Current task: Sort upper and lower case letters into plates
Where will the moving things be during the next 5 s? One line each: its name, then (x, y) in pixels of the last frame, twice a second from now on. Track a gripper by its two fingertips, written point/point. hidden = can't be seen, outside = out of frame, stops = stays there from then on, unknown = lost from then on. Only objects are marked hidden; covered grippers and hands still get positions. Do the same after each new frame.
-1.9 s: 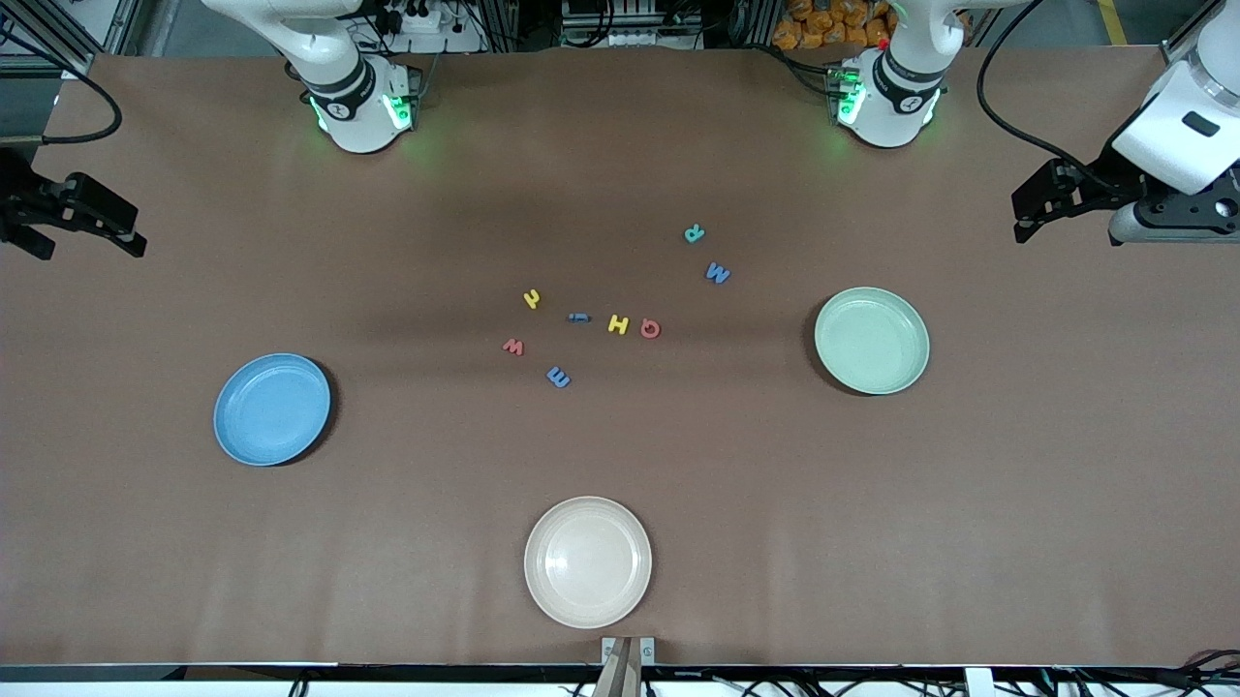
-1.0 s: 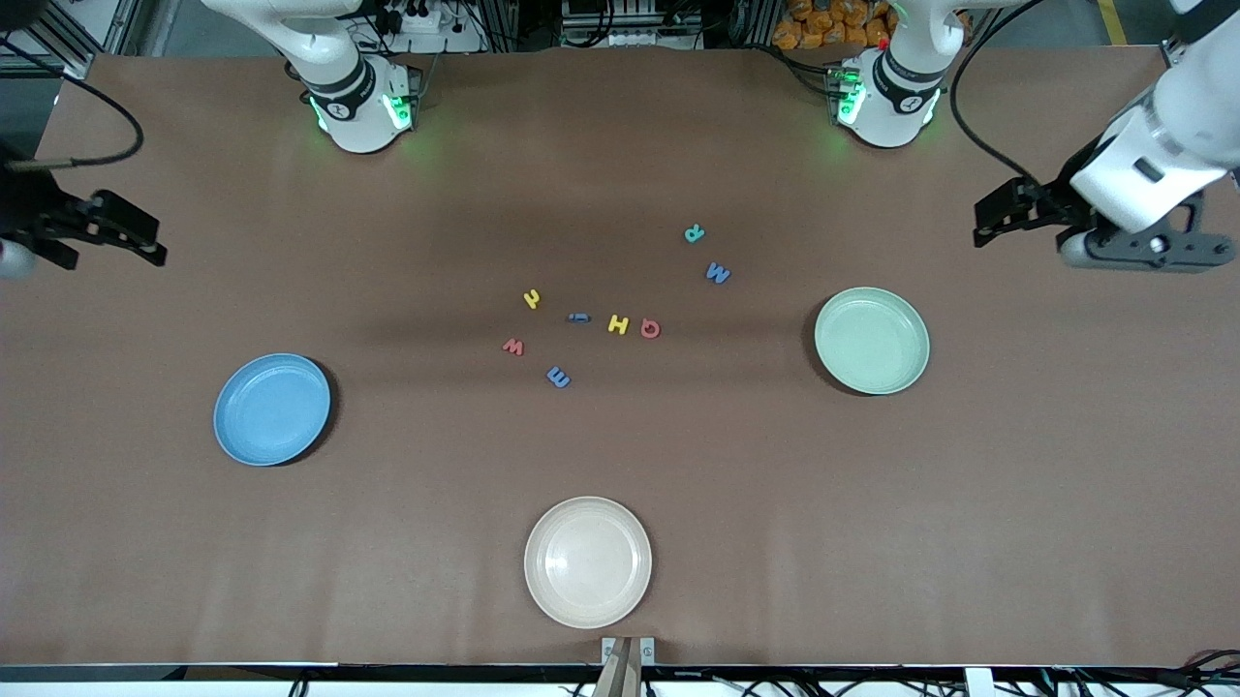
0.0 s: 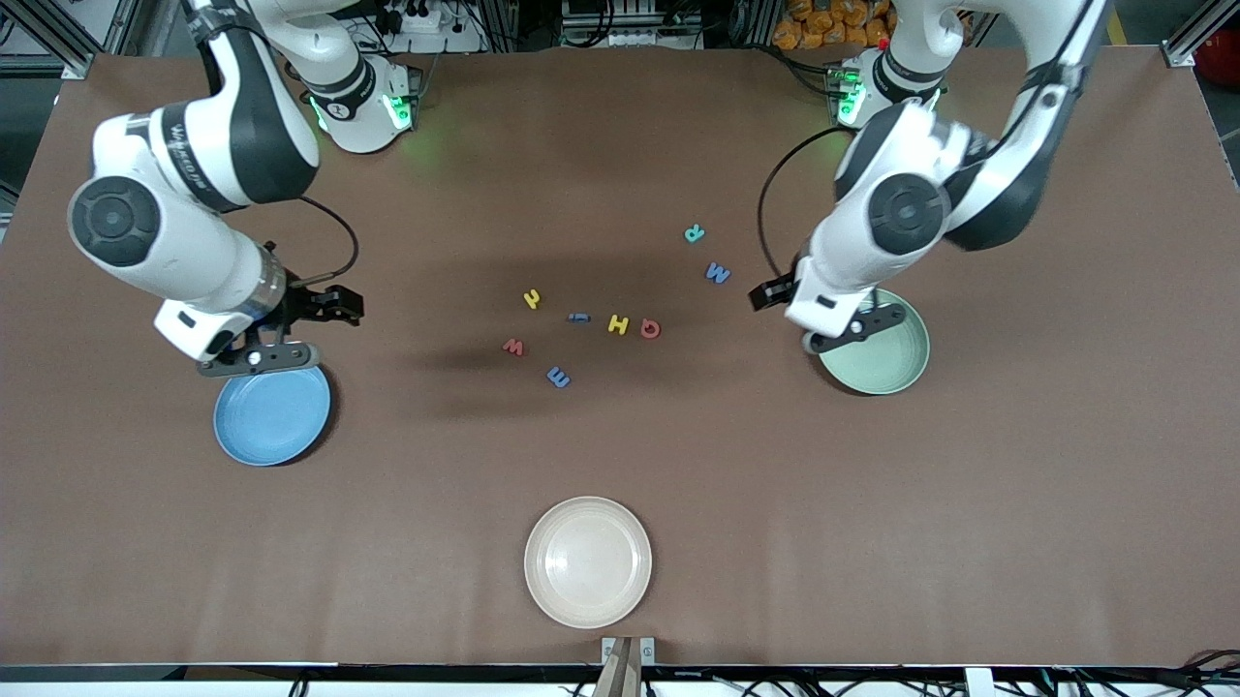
robot's left gripper: (765, 304)/(819, 283) (716, 336)/(758, 303) (695, 338)/(729, 304) (720, 330)/(750, 294) (713, 323)/(738, 283) (706, 311)/(729, 272) (702, 303)/(724, 264) (709, 296)/(730, 258) stops
robot's right gripper: (292, 327)/(355, 318) (364, 310)/(425, 299) (453, 319)/(508, 306) (484, 313)/(533, 298) (499, 304)/(545, 288) (507, 302)/(551, 286) (510, 307)/(554, 291) (510, 308)/(554, 292) (518, 306)/(546, 295) (520, 298)/(533, 293) (491, 317)/(505, 313)

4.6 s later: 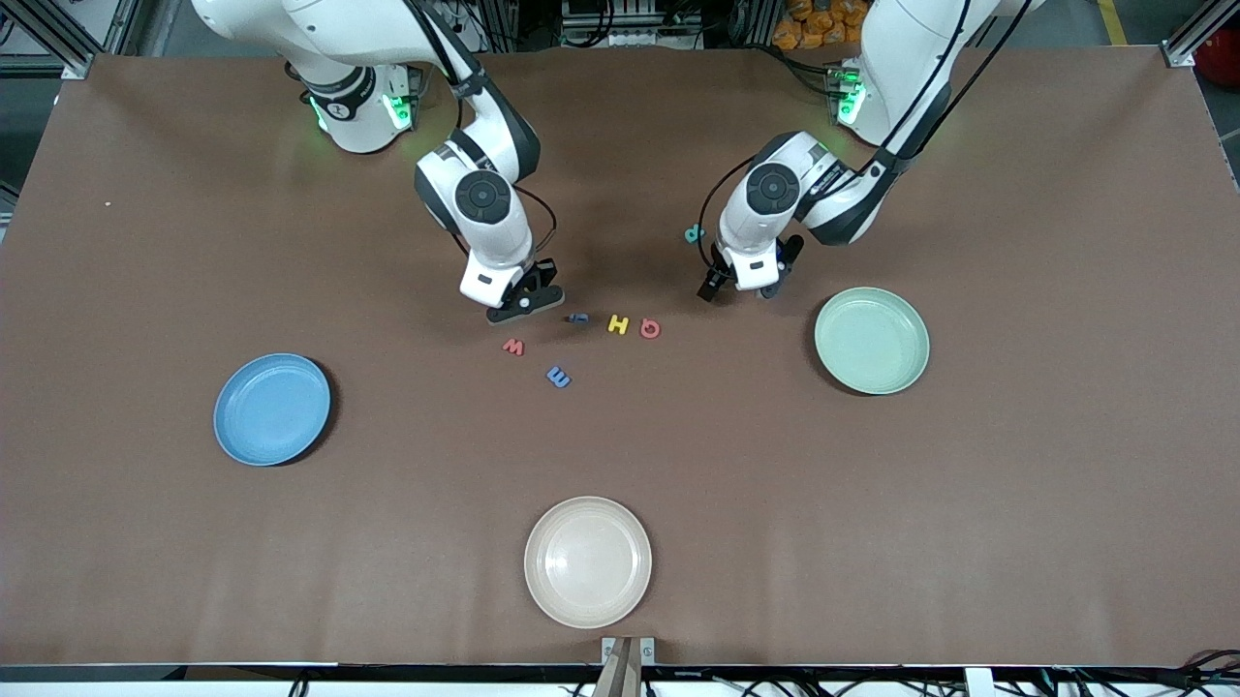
robot's left gripper: (707, 293)/(728, 255) (708, 290)/(721, 265) (710, 284)/(719, 269) (711, 286)/(720, 272) (759, 299)/(768, 284) (822, 310)/(835, 297) (848, 323)/(870, 304) (789, 323)/(823, 288) (693, 306)/(722, 267) (656, 285)/(687, 250) (660, 257)/(697, 229)
robot's right gripper: (518, 300)/(531, 295) (469, 332)/(484, 328) (364, 369)/(379, 367) (259, 396)/(277, 395) (227, 407)/(277, 405) (285, 398)/(344, 396) (362, 388)/(419, 382) (448, 357)/(503, 349) (473, 344)/(526, 348) (388, 375)/(438, 392) (375, 379)/(423, 400)

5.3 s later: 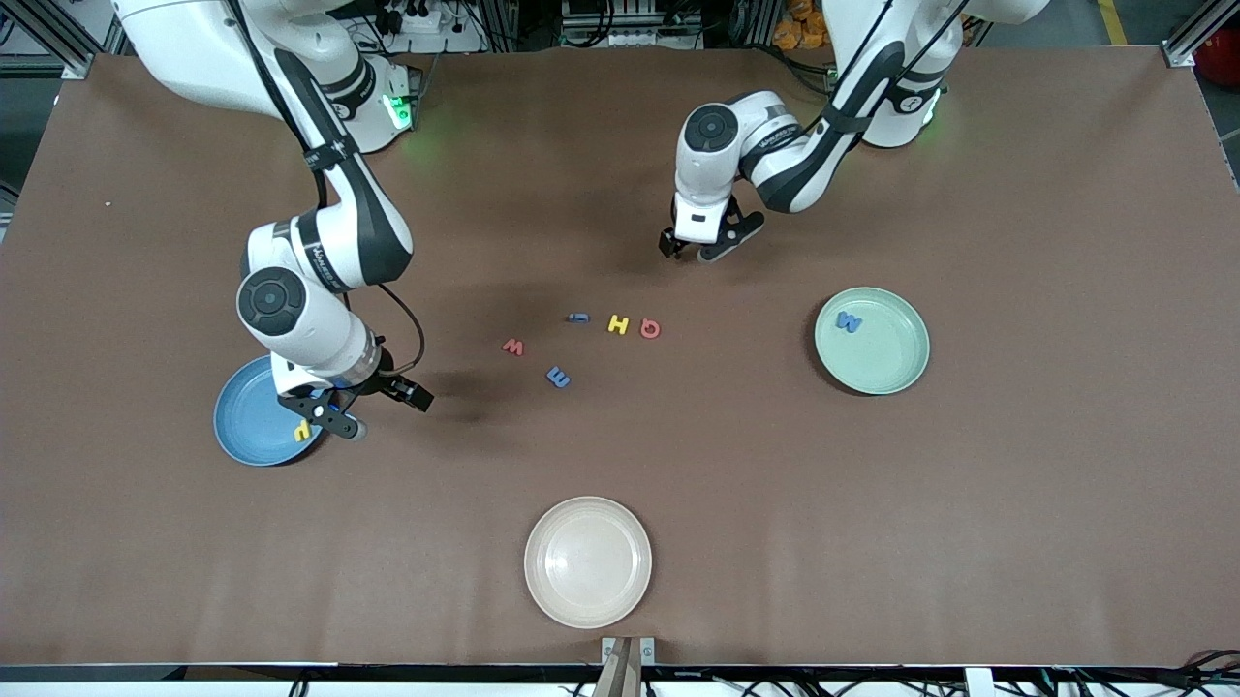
robot's left gripper: (676, 255)/(713, 230) (675, 252)/(711, 228) (672, 250)/(709, 226) (672, 250)/(709, 227) (677, 248)/(698, 236) (681, 249)/(696, 239) (695, 263)/(709, 253) (744, 272)/(762, 264) (878, 299)/(899, 296) (904, 307)/(926, 306) (900, 320)/(921, 319)
robot's right gripper: (376, 381)/(422, 404) (384, 383)/(426, 411) (411, 373)/(444, 411) (423, 363)/(446, 409) (430, 352)/(445, 402) (432, 360)/(446, 411) (436, 366)/(450, 417) (463, 363)/(474, 414) (541, 336)/(554, 384) (574, 299)/(586, 345) (575, 291)/(585, 337)

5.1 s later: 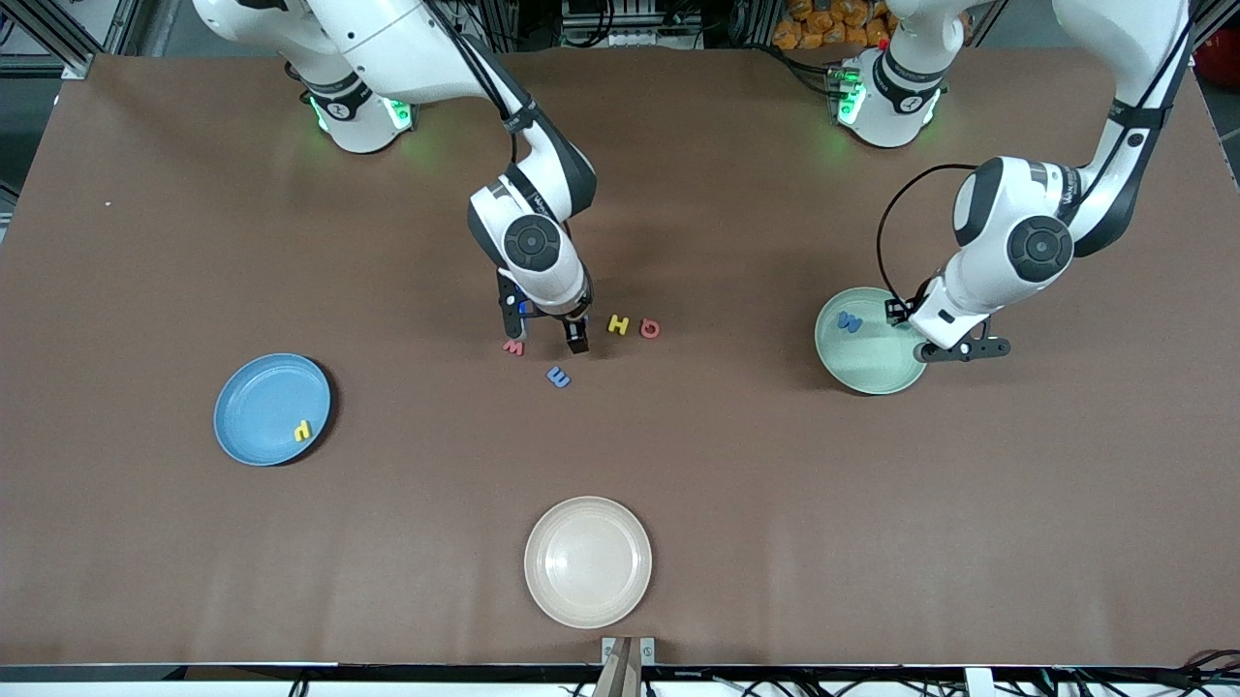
robot's left gripper: (896, 322)/(920, 320) (869, 322)/(918, 315) (842, 319)/(892, 308) (834, 321)/(884, 309) (833, 324)/(883, 311) (835, 325)/(885, 312) (834, 326)/(883, 312) (830, 324)/(879, 310) (829, 325)/(877, 309) (783, 319)/(830, 298) (740, 322)/(784, 297)
robot's right gripper: (573, 293)/(583, 338) (575, 294)/(583, 340) (577, 295)/(583, 339) (574, 297)/(580, 341) (575, 300)/(581, 344) (580, 312)/(583, 341) (582, 326)/(583, 331) (560, 347)/(561, 351) (476, 378)/(477, 383) (373, 389)/(376, 394) (260, 382)/(264, 386)

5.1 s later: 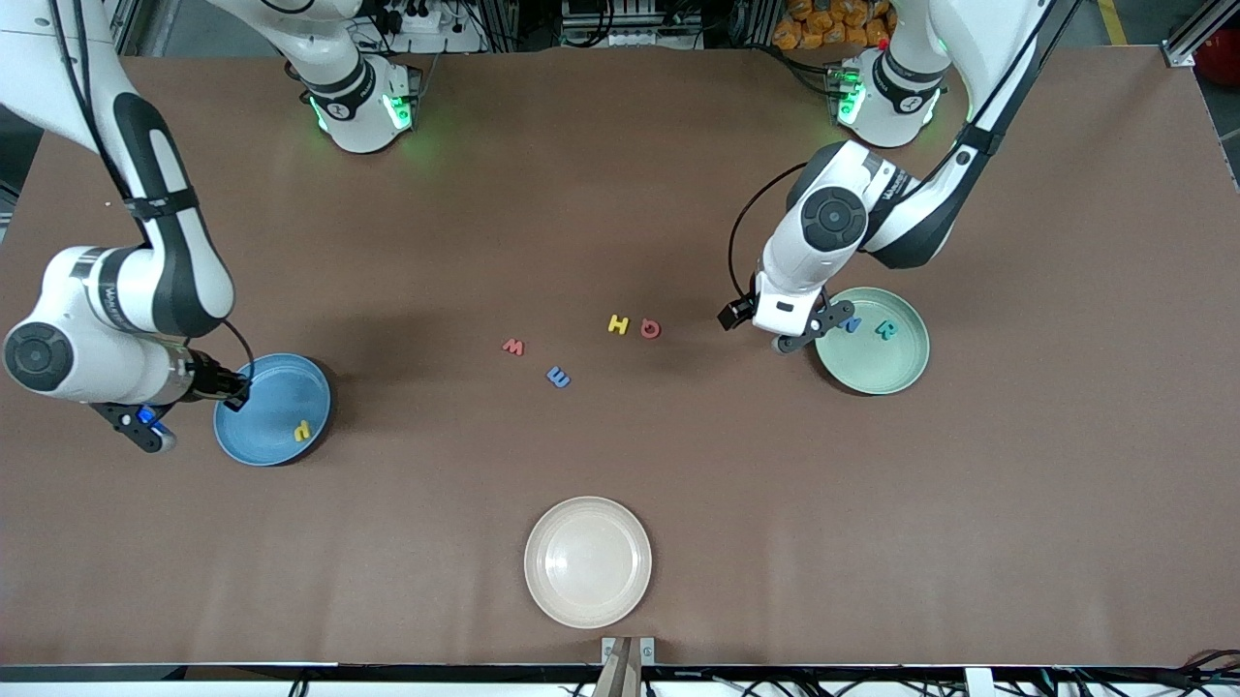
robot's left gripper: (734, 324)/(778, 298) (722, 330)/(765, 303) (687, 345)/(724, 313) (649, 358)/(682, 323) (625, 352)/(656, 318) (628, 354)/(660, 320) (630, 351)/(655, 324) (634, 346)/(650, 329) (635, 345)/(649, 330) (656, 344)/(669, 331) (705, 341)/(721, 329)
robot's right gripper: (245, 381)/(249, 385) (223, 377)/(243, 394) (213, 373)/(254, 405) (219, 375)/(260, 406) (220, 375)/(261, 406) (222, 375)/(263, 406) (224, 376)/(265, 406) (246, 378)/(290, 406) (310, 385)/(358, 406) (365, 403)/(412, 419) (446, 387)/(498, 387)

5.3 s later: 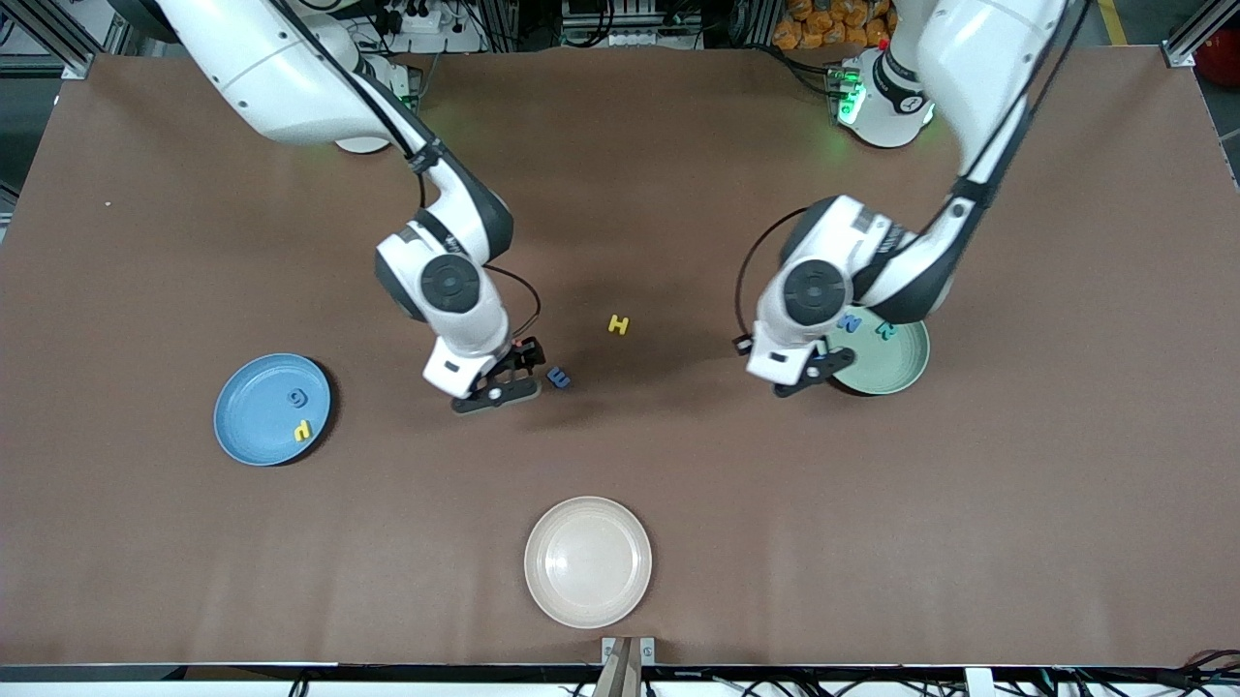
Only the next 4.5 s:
robot's left gripper: (763, 342)/(781, 333) (844, 329)/(864, 326) (846, 329)/(880, 325) (813, 331)/(865, 321) (730, 328)/(777, 309) (718, 333)/(763, 311) (720, 334)/(764, 312) (716, 339)/(761, 317) (657, 338)/(696, 308) (635, 361)/(660, 320)
robot's right gripper: (477, 384)/(527, 370) (516, 388)/(562, 365) (529, 397)/(572, 369) (539, 392)/(577, 361) (537, 389)/(575, 357) (537, 388)/(574, 356) (543, 391)/(563, 372) (538, 395)/(548, 385) (437, 412)/(452, 403) (353, 417)/(370, 414)

